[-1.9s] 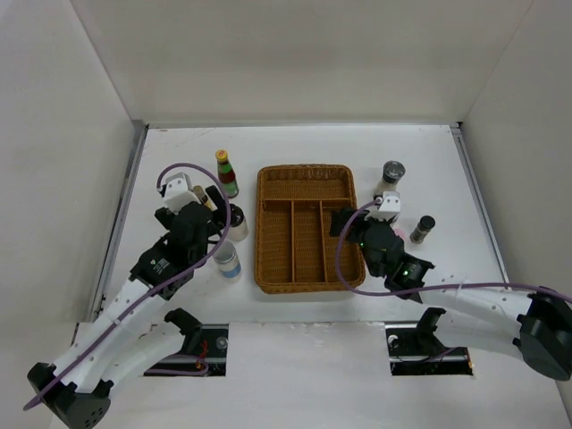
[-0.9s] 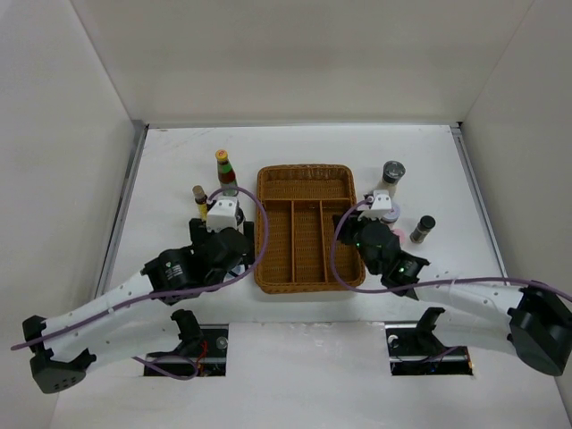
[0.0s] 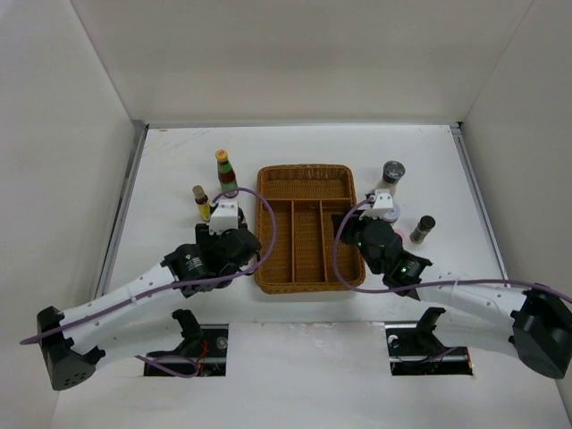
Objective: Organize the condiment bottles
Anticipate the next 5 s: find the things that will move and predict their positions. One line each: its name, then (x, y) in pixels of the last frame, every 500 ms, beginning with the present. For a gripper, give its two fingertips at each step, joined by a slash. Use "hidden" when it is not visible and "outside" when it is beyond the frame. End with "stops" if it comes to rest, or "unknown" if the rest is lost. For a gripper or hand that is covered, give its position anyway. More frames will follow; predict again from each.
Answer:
blue-label jar with silver lid: (248, 254) (269, 177) (293, 172) (307, 175) stops
green-label sauce bottle with yellow cap: (227, 174) (227, 174) (227, 174) (227, 174) (227, 174) (227, 174) (227, 174) hidden (232, 173) (247, 168) (263, 163)
robot's left gripper: (214, 245)/(237, 245) (241, 148)/(266, 147) (281, 156)/(300, 158) (298, 158)/(317, 161) (298, 160)/(317, 163) (298, 160)/(321, 165) (290, 148)/(319, 152) (206, 148)/(231, 141) (212, 161)/(229, 157) (215, 156)/(226, 154) (235, 127)/(248, 126)
robot's right gripper: (333, 214)/(346, 214) (339, 211)/(353, 211) (344, 209)/(357, 210) (346, 208)/(359, 210) (346, 209)/(360, 210) (347, 208)/(360, 210) (347, 208)/(361, 209) (345, 209)/(360, 211) (341, 212)/(356, 213) stops

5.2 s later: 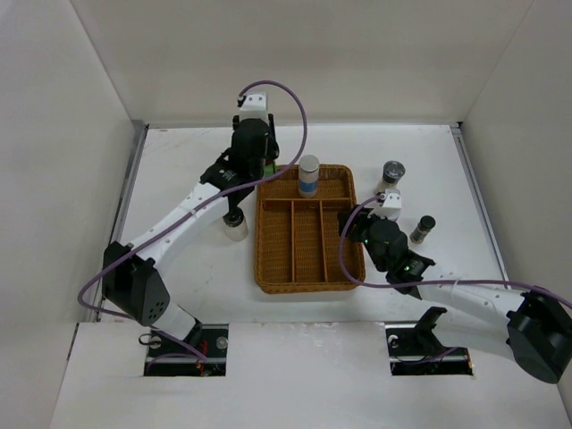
green-label sauce bottle with yellow cap: (268, 161) (277, 172) (281, 177) stops
white bottle with black cap: (235, 223) (235, 223) (235, 223) (235, 223) (235, 223) hidden hidden hidden hidden (274, 218) (274, 218)
robot's left gripper: (254, 133)/(267, 132) (273, 148)/(285, 149) (275, 161)/(286, 161) (270, 159)/(299, 160) (222, 177)/(256, 174) (216, 221)/(247, 217) (222, 217)/(242, 214) (243, 199)/(265, 199) (265, 207)/(286, 209) (259, 207)/(289, 209) (197, 186)/(227, 175)

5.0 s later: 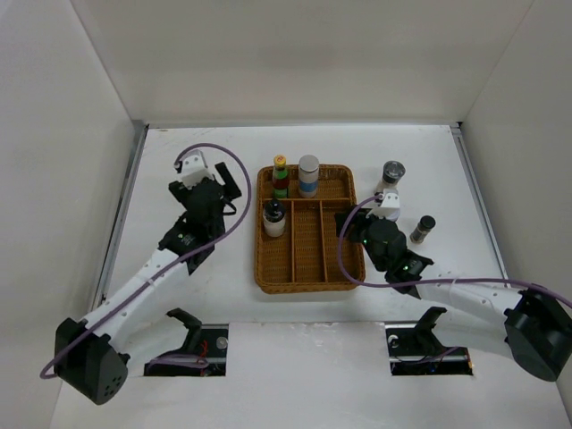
small yellow-label bottle: hidden hidden hidden (235, 207) (268, 230) (277, 240) (278, 247) stops
salt grinder with gray top: (389, 180) (389, 180) (389, 180) (389, 180) (389, 180) (389, 180) (389, 180) (389, 180) (389, 180) (364, 193) (325, 210)
robot's left gripper: (197, 186)/(226, 175) (189, 195)/(209, 186) (196, 191)/(206, 187) (218, 191)/(230, 190) (263, 211)/(274, 213) (272, 225)/(282, 228) (264, 222)/(293, 229) (230, 194)/(263, 193) (221, 201)/(251, 195) (212, 206)/(241, 196) (209, 210)/(236, 198)
robot's right gripper: (336, 214)/(353, 214) (335, 214)/(353, 215) (336, 213)/(353, 214) (337, 212)/(354, 213) (347, 209)/(350, 209) (349, 204)/(353, 204) (361, 173)/(385, 179) (385, 168)/(412, 176) (385, 167)/(404, 173) (361, 165)/(382, 169) (312, 202)/(332, 198)

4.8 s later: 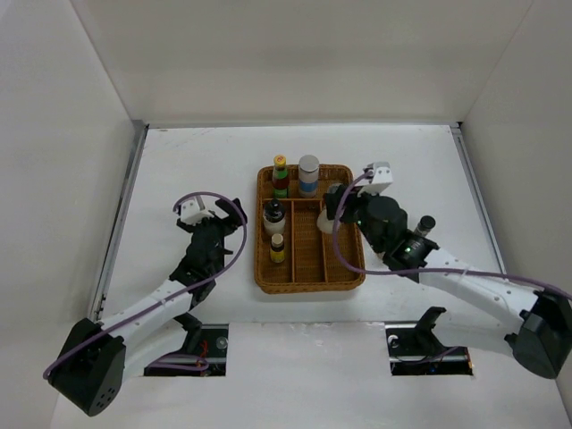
salt grinder with gray top: (331, 208) (311, 214) stops
short jar with white lid: hidden (385, 216) (385, 216) (385, 216) (385, 216) hidden (325, 239) (309, 253) stops
robot's left gripper: (209, 210)/(236, 198) (208, 209)/(235, 197) (210, 209)/(236, 197) (215, 209)/(241, 198) (217, 210)/(243, 200) (218, 211)/(244, 200) (217, 210)/(243, 200) (217, 210)/(243, 199) (217, 210)/(243, 199) (223, 212)/(248, 202) (223, 211)/(248, 202)
robot's right gripper: (326, 193)/(346, 191) (300, 206)/(320, 202) (327, 181)/(355, 180) (381, 199)/(409, 206) (376, 205)/(400, 211) (382, 186)/(402, 192) (313, 227)/(334, 222) (296, 244)/(316, 237) (314, 219)/(340, 216) (386, 222)/(414, 233) (387, 228)/(402, 233)

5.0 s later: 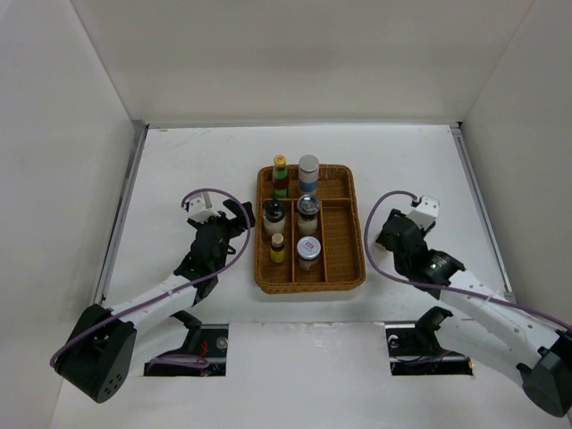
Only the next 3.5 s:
shaker with pink cap: (387, 240) hidden (339, 216) stops
robot's left gripper: (223, 211)/(248, 202) (223, 212)/(248, 202) (223, 211)/(248, 202) (223, 210)/(248, 201) (225, 211)/(249, 202) (223, 211)/(247, 201) (215, 213)/(242, 200) (210, 217)/(238, 203)
robot's right gripper: (385, 226)/(401, 231) (335, 206)/(351, 207) (342, 195)/(368, 198) (415, 206)/(439, 221) (418, 217)/(434, 227) (393, 209)/(407, 215) (336, 233)/(350, 233) (327, 243)/(352, 240)

